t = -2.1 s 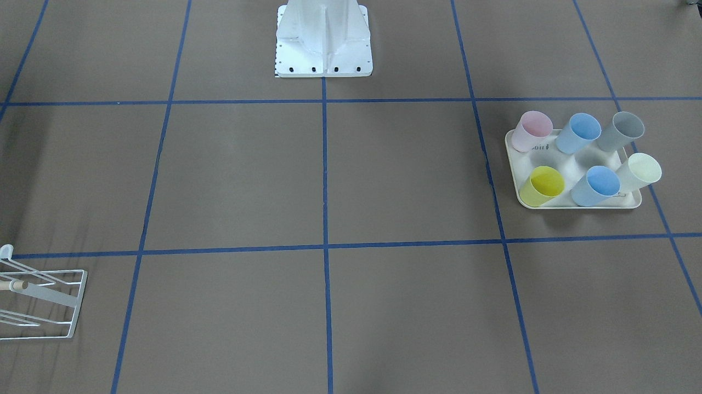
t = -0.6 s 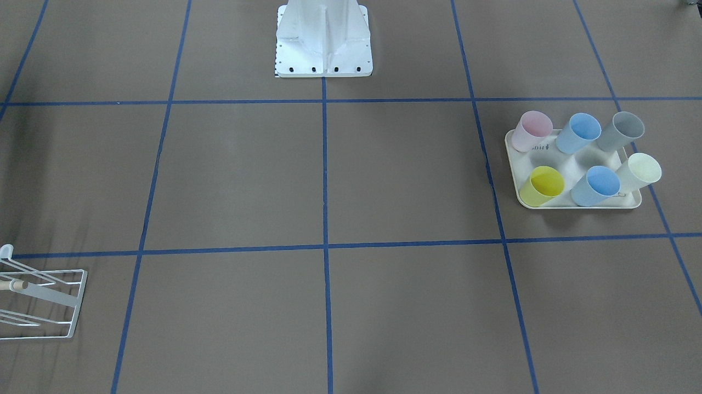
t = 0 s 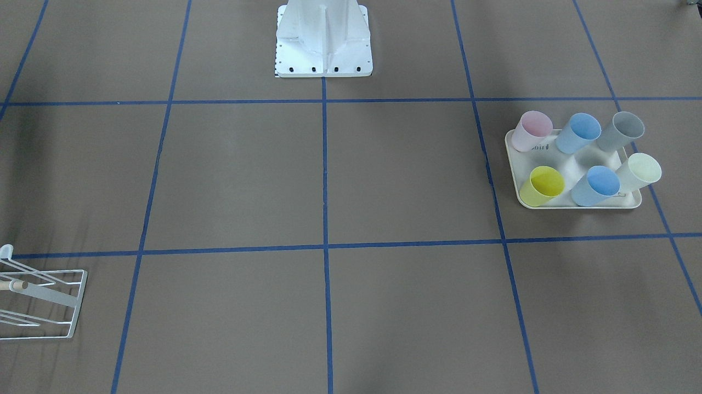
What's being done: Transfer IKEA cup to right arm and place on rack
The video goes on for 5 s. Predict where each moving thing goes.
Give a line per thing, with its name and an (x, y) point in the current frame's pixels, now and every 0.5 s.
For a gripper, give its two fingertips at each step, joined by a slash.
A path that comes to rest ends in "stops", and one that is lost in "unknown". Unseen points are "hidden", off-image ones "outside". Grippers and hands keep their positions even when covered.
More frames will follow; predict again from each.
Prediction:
white cup: (638, 172) (638, 172) (638, 172) (638, 172) (638, 172) (638, 172) (643, 175) (646, 181) (648, 194) (649, 206) (631, 214)
robot's left gripper: outside outside/(676, 169) (684, 177)/(649, 170) (681, 178)/(647, 172) (667, 179)/(640, 174) (656, 180)/(641, 176) (656, 180)/(655, 180) outside outside outside (633, 211)/(632, 211)

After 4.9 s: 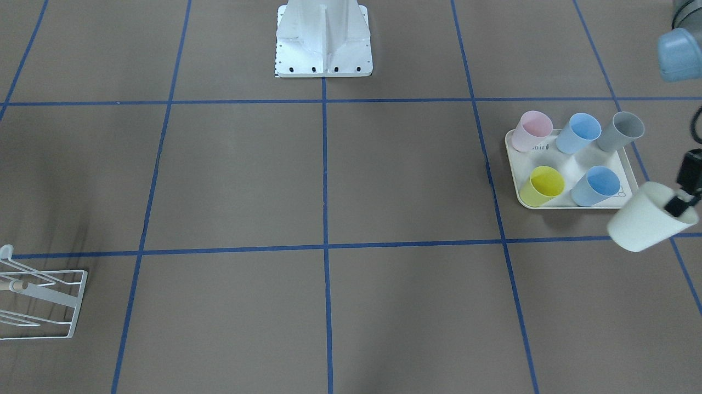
white cup: (650, 217) (544, 204) (440, 193) (417, 192) (393, 191) (376, 184) (360, 176) (346, 169) (337, 164) (328, 159) (319, 155)
robot's left gripper: (661, 214)/(660, 214) (528, 201)/(527, 201) (456, 193)/(455, 193) (415, 188)/(415, 188) (403, 190)/(403, 190) (382, 187)/(382, 187) (357, 174)/(358, 174) (345, 167)/(346, 167) (335, 161)/(336, 161) (330, 157)/(330, 157) (326, 155)/(326, 155)
robot's right gripper: outside (68, 212)/(21, 222) (161, 196)/(121, 207) (239, 163)/(207, 180) (268, 152)/(240, 171) (272, 154)/(248, 171) (283, 151)/(261, 169) (300, 150)/(278, 167) (305, 149)/(287, 164) stops

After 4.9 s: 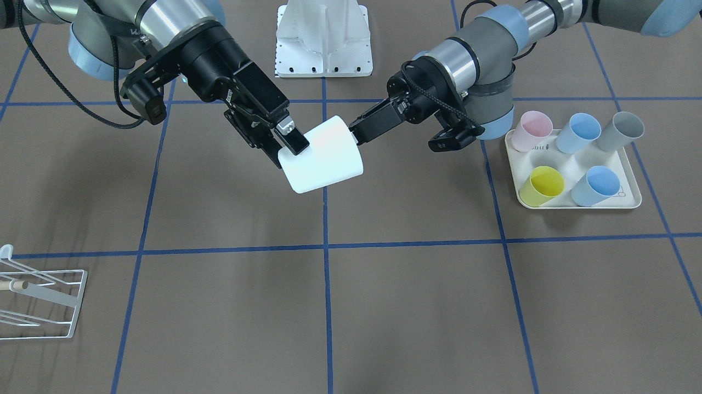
white cup: (320, 155) (314, 152) (308, 149) (305, 148) (304, 149) (303, 150) (271, 166) (184, 213) (65, 277) hidden hidden
robot's left gripper: (327, 156)/(327, 156) (317, 150)/(317, 150) (315, 150)/(315, 150) (314, 150)/(314, 150) (314, 149)/(317, 148) (321, 148)/(334, 144) (323, 149)/(335, 144) (334, 162)/(338, 148) (335, 166)/(317, 146) (339, 171)/(318, 155) (340, 172)/(318, 156)
robot's right gripper: (305, 152)/(288, 166) (305, 153)/(288, 166) (305, 153)/(288, 167) (305, 153)/(288, 166) (305, 162)/(292, 171) (295, 164)/(284, 173) (234, 193)/(229, 200) (131, 238)/(122, 243) (41, 286)/(11, 286) outside outside

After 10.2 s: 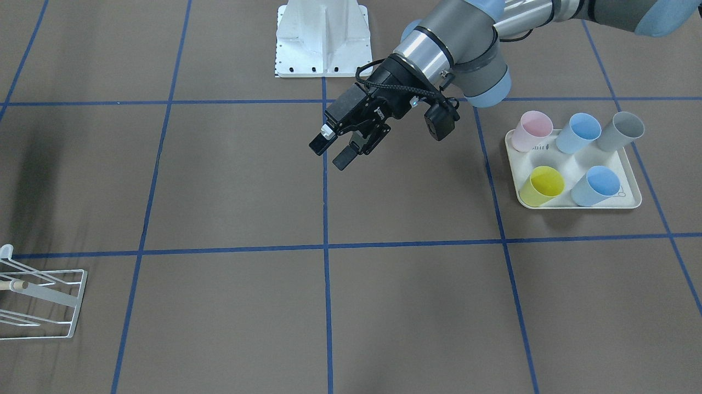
robot's left gripper: (335, 168)/(314, 153) (344, 164)/(318, 145) (427, 174)/(388, 155) (561, 196)/(518, 179) (620, 196)/(578, 183) (649, 202)/(607, 188) (658, 191)/(617, 177) (655, 192)/(615, 178) (648, 193)/(609, 180) (637, 193)/(600, 180) (624, 195)/(604, 189)
robot's right gripper: outside outside outside outside (43, 220)/(28, 232) (106, 197)/(90, 213) (136, 192)/(119, 208) stops

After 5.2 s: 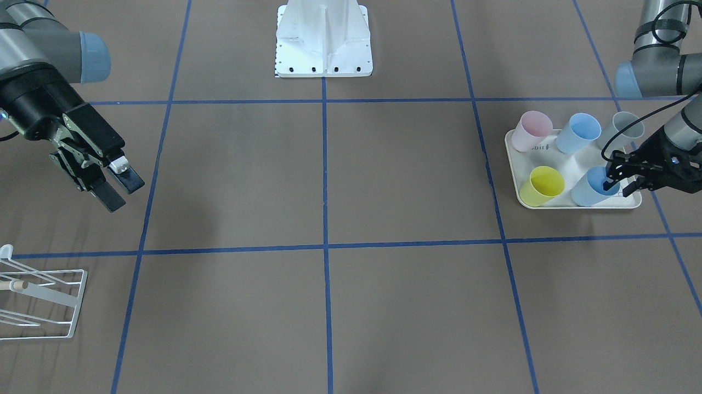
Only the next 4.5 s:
light blue cup: (596, 185) (598, 182) (601, 179) (625, 200) (649, 220) (571, 218) (476, 209) (452, 202) (429, 194) (406, 187)
robot's left gripper: (622, 196)/(604, 190) (618, 195)/(608, 192) (620, 185)/(619, 185) (672, 194)/(671, 194) (684, 222)/(682, 222) (587, 221)/(587, 221) (466, 199)/(466, 199) (405, 170)/(405, 170) (401, 181)/(401, 181) (401, 185)/(402, 185)
robot's right gripper: (139, 191)/(121, 209) (139, 191)/(121, 208) (139, 190)/(121, 208) (138, 190)/(120, 208) (137, 191)/(120, 209) (138, 190)/(122, 208) (148, 180)/(137, 198) (199, 141)/(190, 164) (287, 109)/(273, 136) (333, 113)/(316, 139)

